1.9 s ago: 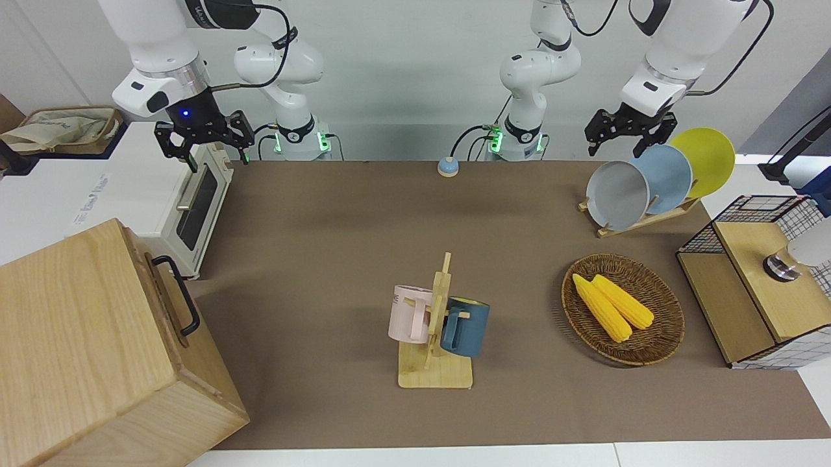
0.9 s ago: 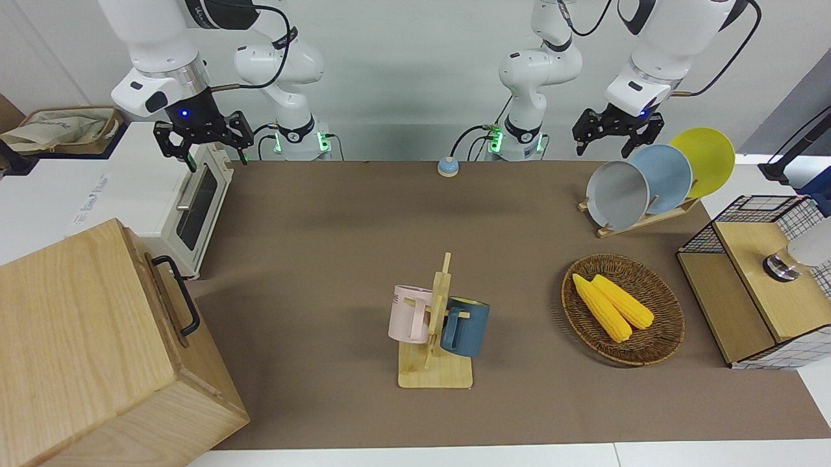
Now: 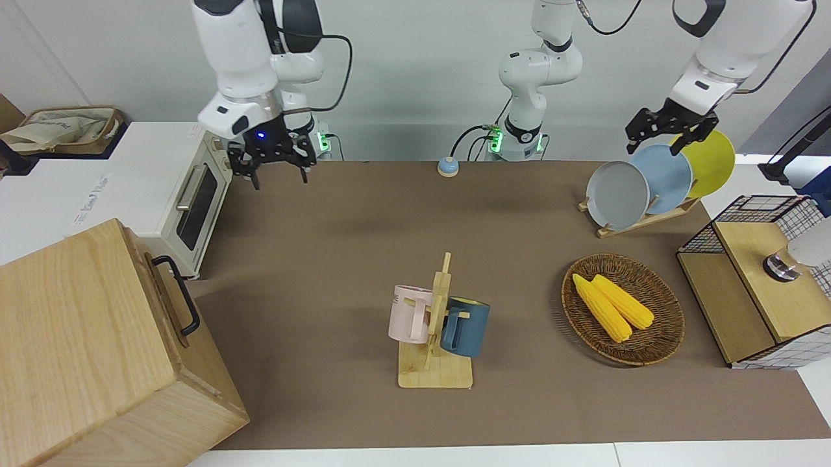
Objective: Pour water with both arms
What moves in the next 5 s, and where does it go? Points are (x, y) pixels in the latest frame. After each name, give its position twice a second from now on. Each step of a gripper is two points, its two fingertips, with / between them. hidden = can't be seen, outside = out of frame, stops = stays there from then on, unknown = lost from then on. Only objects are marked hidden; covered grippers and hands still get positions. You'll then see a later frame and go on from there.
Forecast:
pink mug: (410, 314) (410, 314) (410, 314) (410, 314) (410, 314) (410, 314) (410, 314) (410, 314) (408, 316) (401, 317) (389, 321)
left gripper: (257, 189)/(306, 183) (311, 215)/(356, 208) (348, 238)/(391, 231) (365, 260)/(410, 252) (369, 276)/(412, 269) (375, 288)/(408, 280) (385, 295)/(401, 289) (389, 297)/(395, 294) (384, 301)/(390, 297) (376, 305)/(382, 301) (364, 307)/(371, 303)
right gripper: (630, 153)/(674, 154) (678, 148)/(721, 153) (724, 151)/(765, 157) (759, 164)/(803, 168) (784, 184)/(825, 182) (791, 205)/(829, 201) (784, 225)/(825, 221) (793, 236)/(820, 229) (795, 247)/(816, 237) (792, 256)/(812, 244) (795, 259)/(813, 246)

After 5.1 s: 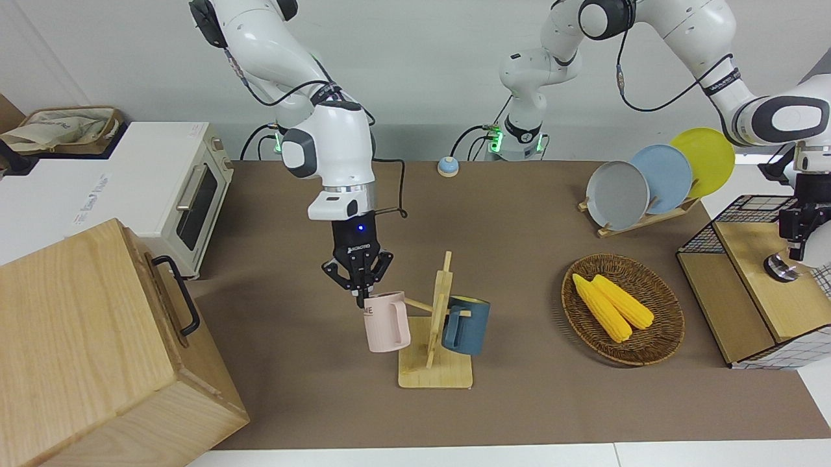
pink mug: (386, 322) (361, 324) (343, 306) (361, 284) (403, 260) (444, 236) (471, 232) (488, 238) (492, 241) stops
white bottle with silver end: (812, 249) (816, 248) (825, 238) (817, 228) (799, 219) (780, 209) (736, 212) (681, 220) (654, 226) (627, 232) (596, 227)
left gripper: (361, 307)/(367, 304) (337, 310)/(343, 306) (321, 293)/(329, 289) (345, 272)/(352, 268) (393, 249)/(399, 245) (442, 227)/(446, 222) (470, 221)/(474, 217) (486, 225)/(490, 221) (488, 228)/(492, 223) (490, 231)/(495, 226) (447, 226)/(468, 225)
right gripper: (796, 259)/(814, 246) (803, 258)/(820, 245) (821, 244)/(828, 232) (811, 235)/(818, 223) (783, 232)/(796, 216) (755, 228)/(773, 210) (709, 232)/(728, 212) (657, 239)/(673, 218) (631, 243)/(648, 223) (605, 248)/(622, 228) (574, 241)/(595, 225)

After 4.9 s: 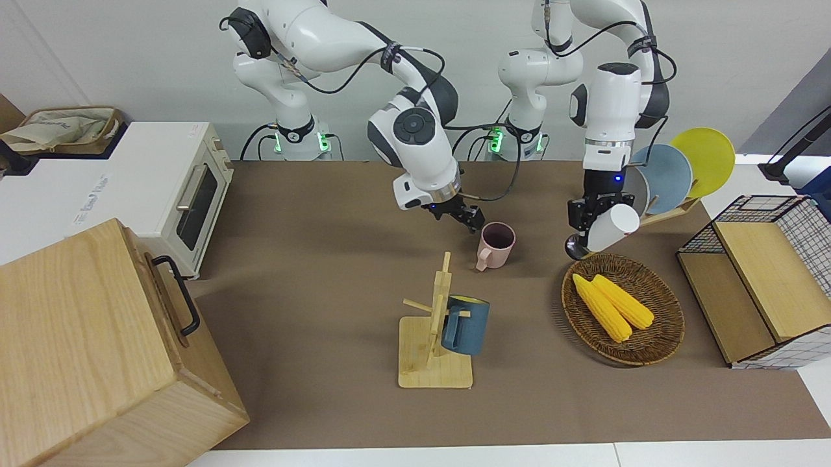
white bottle with silver end: (604, 231) (576, 216) (552, 201) (532, 196) (517, 192) (511, 192) (509, 195) (507, 196) (505, 197) stops
left gripper: (471, 232)/(484, 226) (381, 212)/(422, 222) (313, 215)/(360, 219) (249, 192)/(300, 194) (205, 173)/(260, 173) (183, 155)/(239, 154) (179, 143)/(235, 141) (183, 144)/(238, 141) (187, 145)/(241, 141) stops
right gripper: (582, 245)/(602, 228) (554, 231)/(577, 214) (531, 214)/(558, 201) (512, 208)/(541, 197) (497, 202)/(528, 193) (492, 201)/(524, 193) (491, 201)/(523, 195) (489, 200)/(521, 194) stops

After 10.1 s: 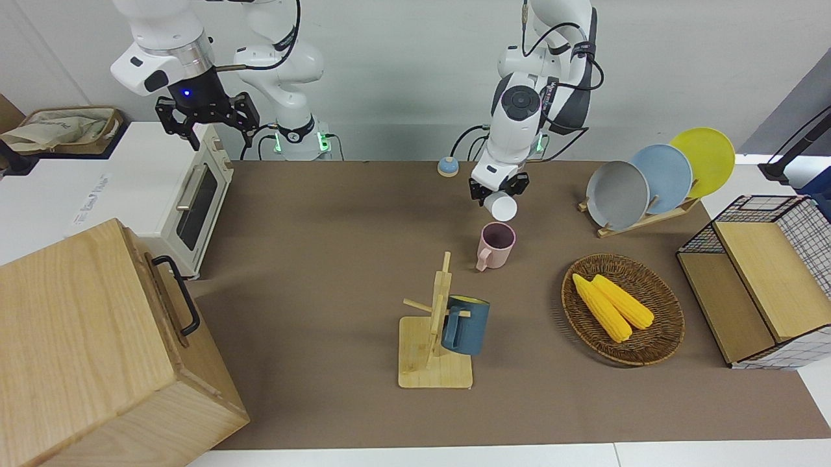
white bottle with silver end: (500, 204) (502, 201) (524, 197) (554, 201) (585, 210) (634, 217) (696, 213) (758, 208) (804, 209) (818, 222) (818, 242)
right gripper: (482, 205)/(514, 197) (484, 204)/(517, 196) (504, 202)/(534, 193) (532, 212)/(559, 197) (562, 223)/(583, 205) (609, 235)/(628, 213) (670, 231)/(690, 211) (731, 228)/(752, 208) (782, 225)/(801, 207) (809, 232)/(826, 218) (808, 251)/(825, 237)

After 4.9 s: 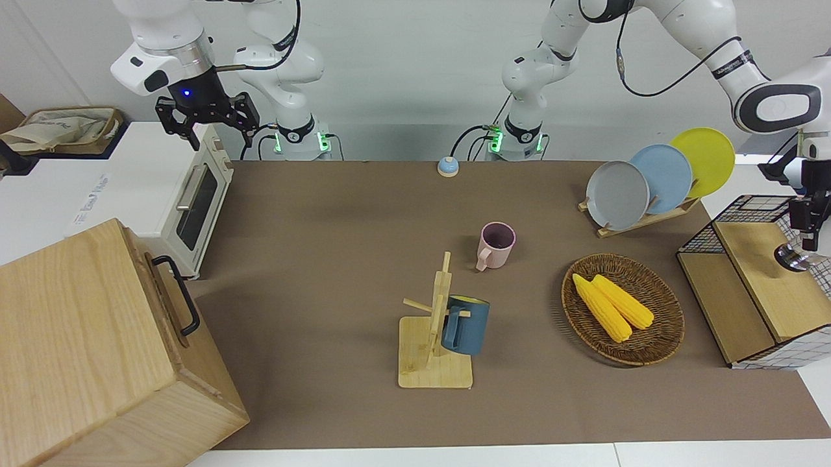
right gripper: (809, 250)/(826, 236) (804, 258)/(822, 243) (800, 265)/(818, 249) (799, 262)/(819, 247) (804, 249)/(823, 238) (807, 236)/(827, 230) (798, 242)/(823, 232) (797, 242)/(824, 230) (794, 240)/(825, 228) (780, 228)/(817, 220) (754, 206)/(797, 200)

